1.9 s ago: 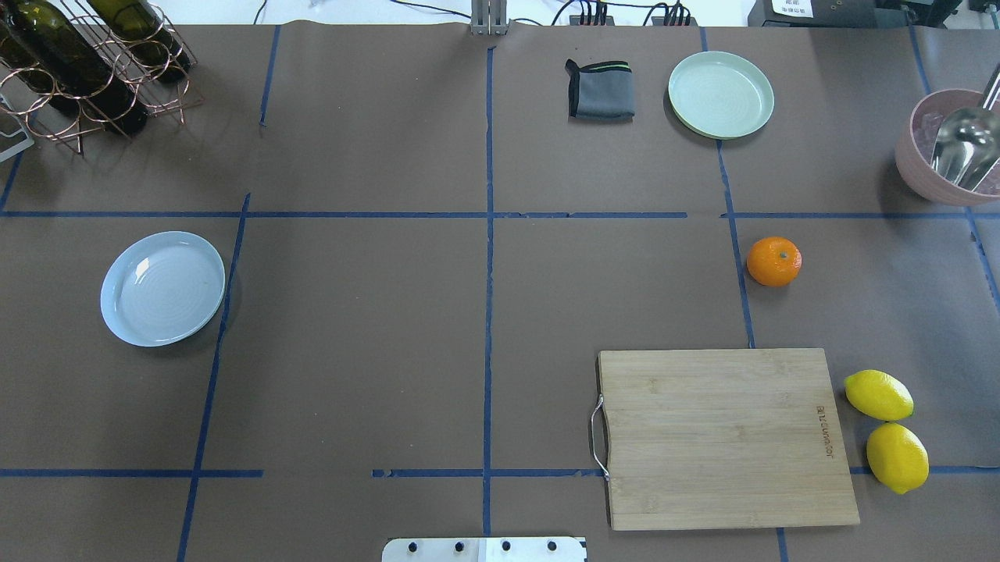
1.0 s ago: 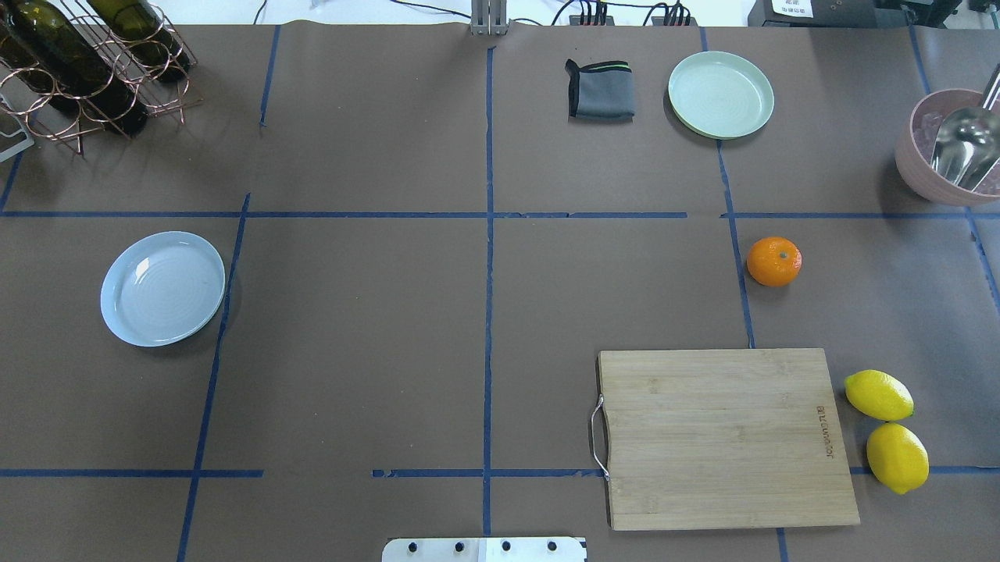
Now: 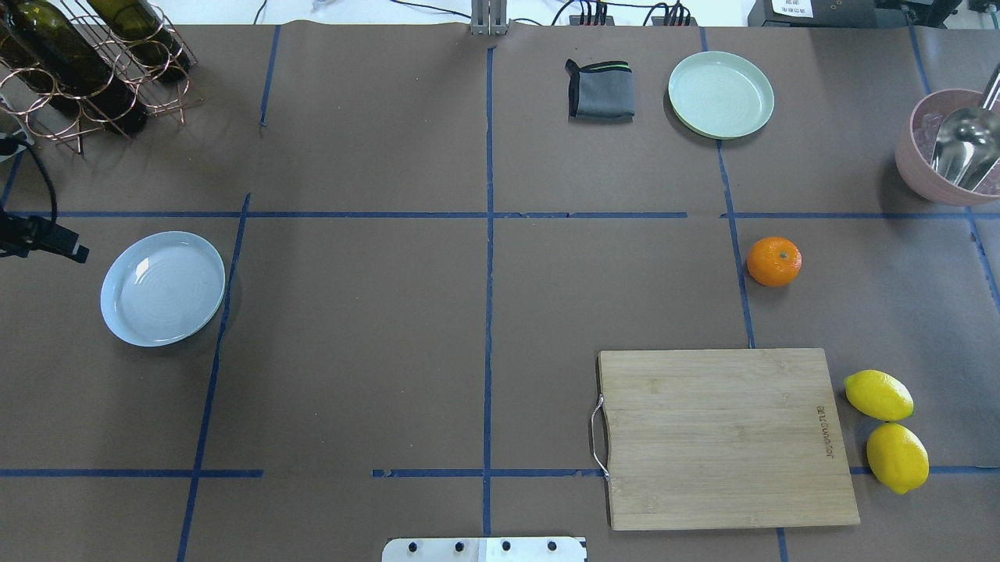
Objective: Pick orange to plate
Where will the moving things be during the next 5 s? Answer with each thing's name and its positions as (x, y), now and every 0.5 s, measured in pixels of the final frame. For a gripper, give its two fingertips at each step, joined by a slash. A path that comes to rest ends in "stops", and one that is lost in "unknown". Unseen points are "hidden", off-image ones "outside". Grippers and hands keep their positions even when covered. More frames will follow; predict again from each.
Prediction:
light blue plate: (162, 289) (162, 289) (162, 289) (202, 285) (266, 281) (456, 279) (492, 301) stops
robot's left gripper: (22, 248)/(76, 254) (65, 282)/(118, 286) (82, 298)/(126, 302) (118, 296)/(127, 296) (205, 267)/(207, 267) (389, 286)/(391, 285) (434, 310)/(435, 310) (433, 311)/(437, 310) (411, 304)/(453, 295) stops
robot's right gripper: outside outside outside outside outside outside outside outside (962, 184)/outside (822, 207)/(873, 207) (766, 228)/(819, 228)

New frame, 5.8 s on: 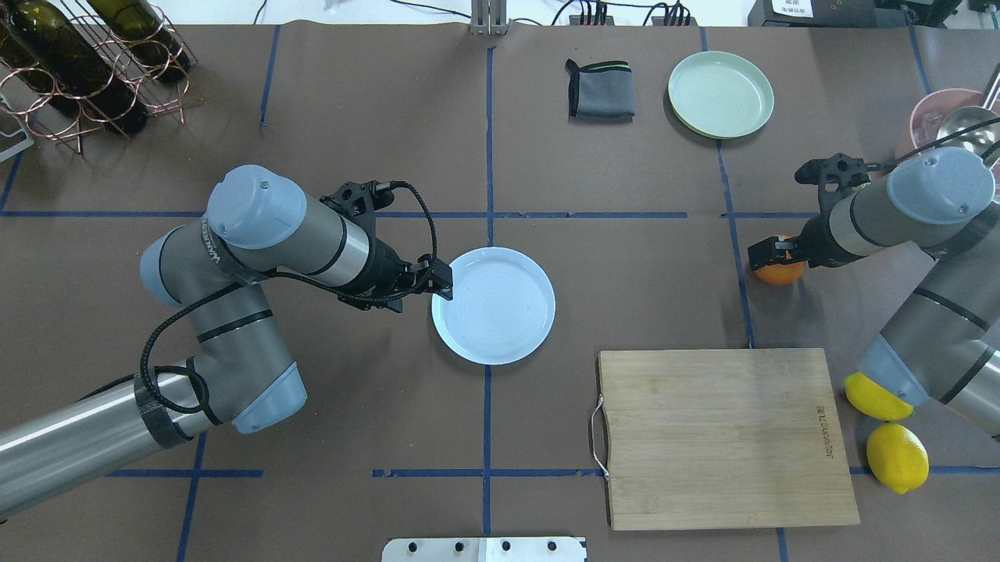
orange: (777, 261) (775, 259) (756, 246) (623, 263) (527, 278) (498, 288) stops
robot's left gripper: (403, 305)/(448, 294) (403, 305)/(449, 294) (404, 301)/(451, 290) (381, 283)/(429, 270) (323, 242)/(371, 224) (314, 236)/(361, 217) (315, 235)/(362, 216) (315, 235)/(361, 217) (315, 235)/(361, 217) (300, 231)/(346, 213) (164, 205)/(210, 204)
robot's right gripper: (754, 255)/(807, 253) (751, 260)/(800, 258) (731, 247)/(773, 245) (604, 244)/(647, 250) (485, 274)/(531, 283) (473, 281)/(518, 289) (473, 285)/(518, 292) (468, 285)/(522, 294) (472, 282)/(530, 292) (563, 241)/(626, 258) (758, 173)/(821, 179)

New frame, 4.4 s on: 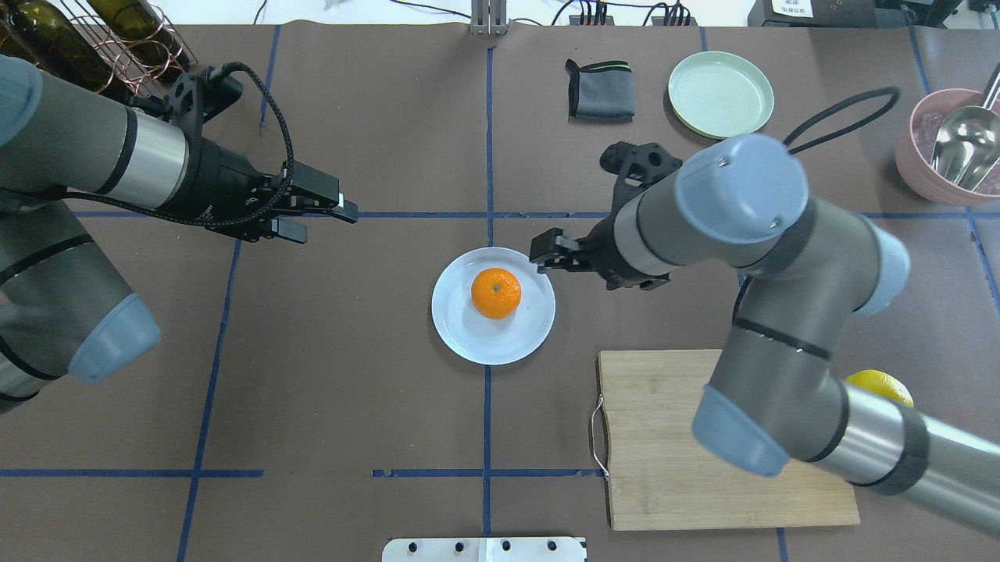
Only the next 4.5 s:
robot's left gripper: (305, 233)/(351, 215) (187, 209)/(232, 204) outside outside outside outside outside outside outside outside
robot's right gripper: (547, 250)/(610, 266) (733, 178)/(796, 187) (945, 142)/outside outside outside outside outside outside outside outside

